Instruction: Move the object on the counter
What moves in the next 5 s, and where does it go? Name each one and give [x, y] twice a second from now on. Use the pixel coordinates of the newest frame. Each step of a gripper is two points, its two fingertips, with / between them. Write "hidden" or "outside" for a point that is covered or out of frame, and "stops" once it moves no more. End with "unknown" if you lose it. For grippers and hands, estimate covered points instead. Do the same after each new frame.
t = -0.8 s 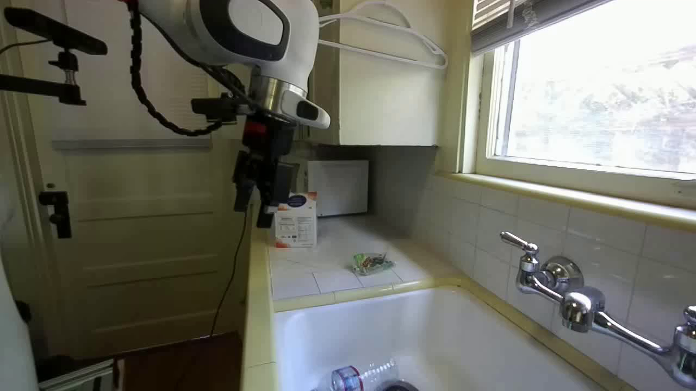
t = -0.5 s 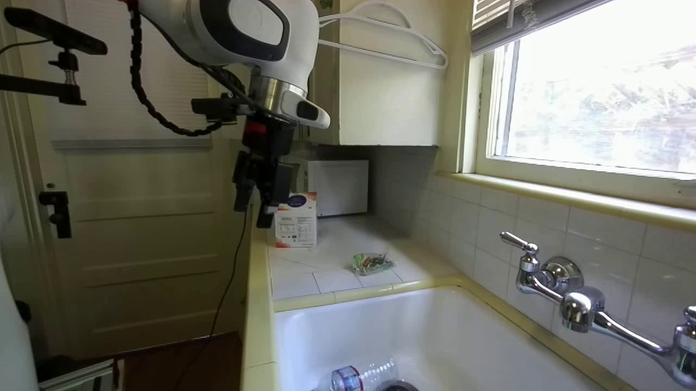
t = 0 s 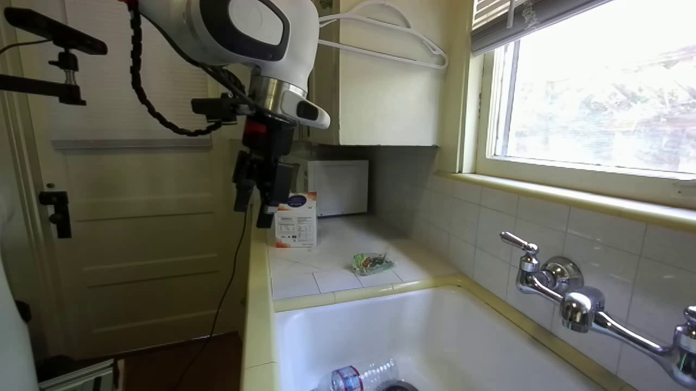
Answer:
gripper: [264, 228]/[241, 213] [264, 228]/[241, 213] [264, 228]/[241, 213] [284, 228]/[263, 213] [321, 231]/[302, 218] [356, 232]/[336, 222] [366, 238]/[346, 228] [379, 244]/[360, 232] [383, 258]/[363, 245] [376, 267]/[367, 262] [364, 260]/[363, 259]

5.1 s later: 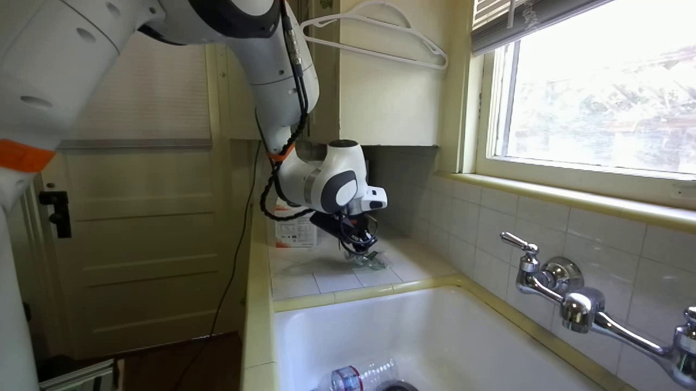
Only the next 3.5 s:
small clear and green plastic packet: [367, 260] [335, 230] [325, 236] [314, 250] [314, 252] stops
gripper: [360, 255]/[360, 255] [329, 224]/[329, 224] [321, 232]/[321, 232] [306, 250]/[305, 250] [304, 249]/[300, 248] [325, 241]/[306, 234] [351, 233]/[327, 222] [393, 243]/[367, 232]

